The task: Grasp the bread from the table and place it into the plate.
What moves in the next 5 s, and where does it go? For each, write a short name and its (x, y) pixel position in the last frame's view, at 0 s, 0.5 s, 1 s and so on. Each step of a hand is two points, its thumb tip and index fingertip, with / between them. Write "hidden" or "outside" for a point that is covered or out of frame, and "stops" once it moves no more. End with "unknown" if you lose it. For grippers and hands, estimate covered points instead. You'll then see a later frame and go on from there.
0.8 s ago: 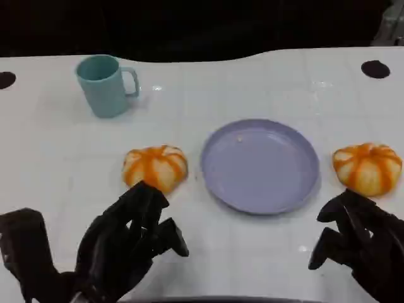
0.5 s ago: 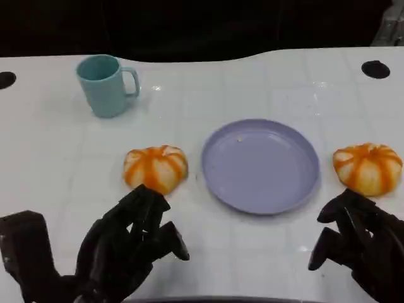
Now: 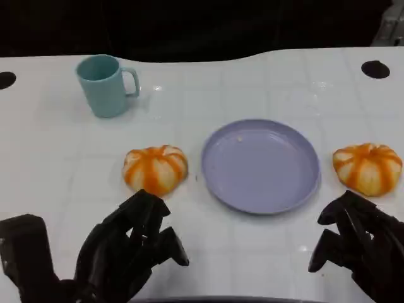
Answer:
orange striped bread bun: (155, 170) (155, 170) (155, 170) (155, 170) (155, 170) (155, 170) (156, 171) (157, 172) (162, 154) (183, 128) (223, 119)
left robot hand: (186, 264)/(168, 213) (185, 237)/(181, 191) (176, 219)/(186, 166) (159, 213)/(180, 144) (151, 204)/(175, 142) (151, 196)/(174, 146) (152, 192)/(174, 150) (152, 192)/(175, 153) (156, 177)/(178, 141) (175, 153)/(197, 116) (213, 144)/(239, 111)

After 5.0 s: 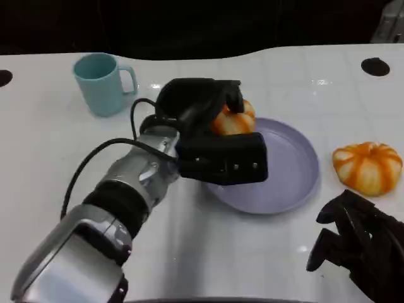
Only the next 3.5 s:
orange striped bread bun: (223, 119) (261, 130) (260, 154) (260, 174) (261, 183) stops
left robot hand: (213, 144)/(239, 111) (250, 153)/(275, 119) (252, 167)/(283, 128) (249, 165)/(282, 125) (246, 155)/(274, 115) (245, 148)/(260, 108) (223, 179)/(223, 134) (198, 234)/(188, 183)

